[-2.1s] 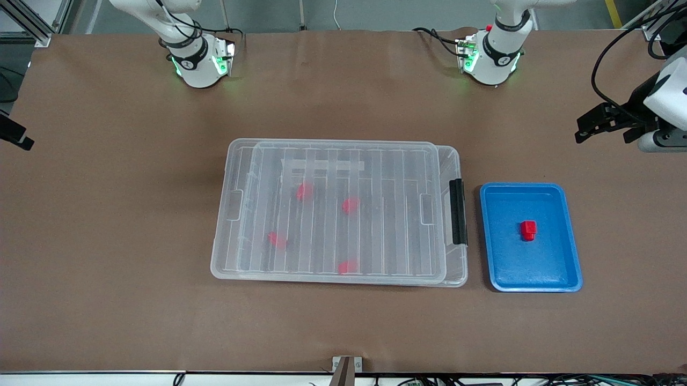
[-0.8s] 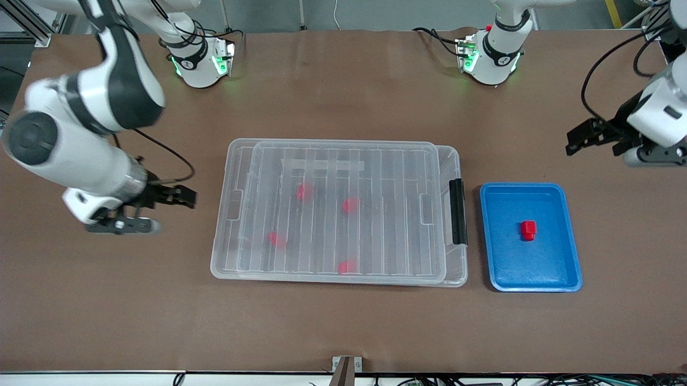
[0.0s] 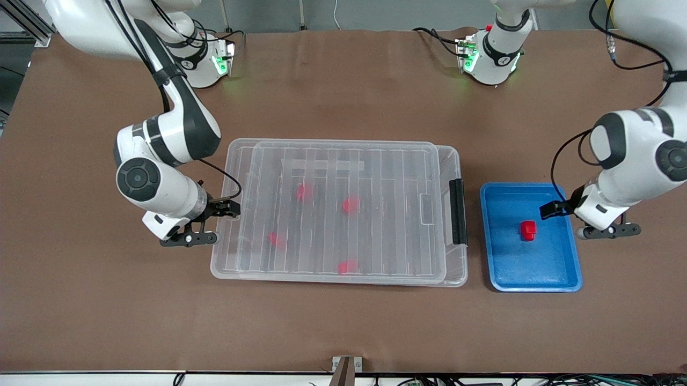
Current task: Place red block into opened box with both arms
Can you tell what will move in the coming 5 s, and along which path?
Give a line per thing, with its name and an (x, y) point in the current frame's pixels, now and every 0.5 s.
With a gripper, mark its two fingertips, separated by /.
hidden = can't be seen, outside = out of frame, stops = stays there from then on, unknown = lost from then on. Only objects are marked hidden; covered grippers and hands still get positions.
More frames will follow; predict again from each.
red block: (528, 231) (528, 231) (528, 231) (528, 231) (550, 244) (508, 236) (456, 225) hidden hidden hidden hidden
clear ribbed plastic lid: (331, 211) (331, 211) (318, 211) (285, 211) (276, 211) stops
robot's left gripper: (543, 217)/(574, 215) (526, 228)/(555, 225) (517, 225)/(545, 222) (520, 225)/(534, 224) (540, 238)/(552, 237) (509, 222)/(521, 222) (437, 204)/(449, 205) (412, 212)/(423, 213) (406, 218)/(417, 219) (399, 221)/(423, 223) (410, 217)/(442, 219)
robot's right gripper: (200, 216)/(233, 214) (199, 218)/(231, 214) (181, 222)/(214, 218) (143, 228)/(177, 222) (132, 230)/(166, 223) (92, 218)/(131, 218) outside/(44, 159) outside/(34, 150) outside/(26, 152) outside/(25, 152) (1, 157)/(43, 164)

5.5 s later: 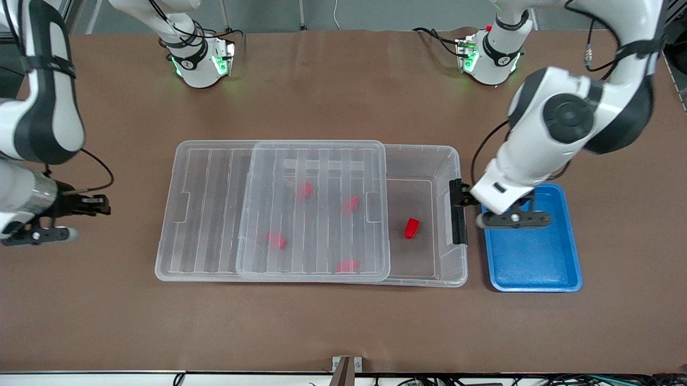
clear ribbed plastic lid: (275, 211) (275, 211) (275, 211) (298, 210) (327, 210) (338, 210) stops
robot's left gripper: (459, 207)/(496, 207) (536, 181)/(579, 180) (572, 157)/(615, 156) (560, 148)/(601, 147) (570, 151)/(613, 149) (572, 161)/(615, 159) (567, 152)/(610, 151) (568, 149)/(612, 151) (570, 148)/(614, 150) stops
robot's right gripper: (94, 212)/(108, 211) (136, 221)/(136, 221) (158, 220)/(159, 220) (188, 214)/(188, 214) (218, 209)/(218, 209) (225, 208)/(225, 208) (188, 219)/(202, 217) (61, 181)/(102, 188) outside/(22, 134) outside/(19, 138) outside/(19, 139)

